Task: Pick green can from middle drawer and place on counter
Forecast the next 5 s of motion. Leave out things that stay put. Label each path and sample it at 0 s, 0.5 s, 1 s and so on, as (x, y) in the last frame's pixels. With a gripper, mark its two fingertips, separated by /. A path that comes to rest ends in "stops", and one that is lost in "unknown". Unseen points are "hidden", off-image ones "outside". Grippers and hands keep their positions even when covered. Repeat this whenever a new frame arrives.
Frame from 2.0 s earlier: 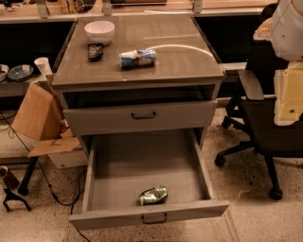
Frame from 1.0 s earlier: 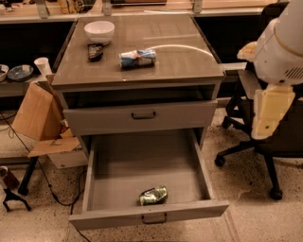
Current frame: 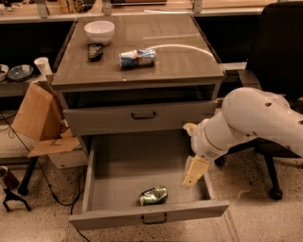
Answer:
robot gripper with yellow fingers: (185, 127)/(186, 186) (185, 123)/(187, 183) (184, 122)/(185, 180) (179, 128)/(180, 178) (172, 140)/(176, 186) (168, 142)/(172, 187) (163, 152)/(168, 197) (165, 163)/(167, 205) (166, 168)/(167, 205) (164, 173)/(164, 201) (165, 172)/(163, 199)

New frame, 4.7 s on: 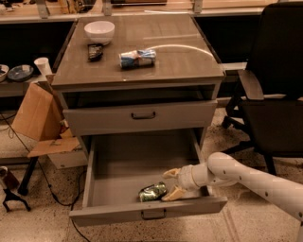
crushed green can: (153, 192) (153, 193) (153, 193) (153, 194) (153, 194) (153, 194) (153, 194) (153, 194) (151, 194) (149, 194) (150, 187)
robot gripper with yellow fingers: (163, 175)/(163, 199) (165, 170)/(163, 199) (167, 164)/(164, 200) (166, 165)/(163, 199) (165, 165)/(161, 197) (164, 164)/(160, 198) (162, 166)/(159, 199) (161, 170)/(159, 199) (159, 174)/(158, 199) (157, 179)/(157, 198) (159, 173)/(159, 191)

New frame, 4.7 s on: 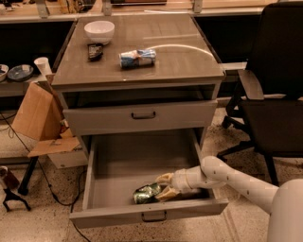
crushed green can: (148, 194) (151, 183) (155, 172) (158, 155) (161, 129) (165, 104) (167, 96) (167, 93) (171, 76) (177, 64) (180, 58)
robot gripper with yellow fingers: (156, 180)/(156, 198) (160, 169)/(160, 187) (164, 159)/(164, 177) (168, 142)/(168, 160) (173, 115)/(171, 134) (178, 90)/(176, 109) (180, 83)/(177, 101) (181, 80)/(178, 97) (186, 62)/(181, 80) (192, 51)/(185, 69) (195, 47)/(187, 63)

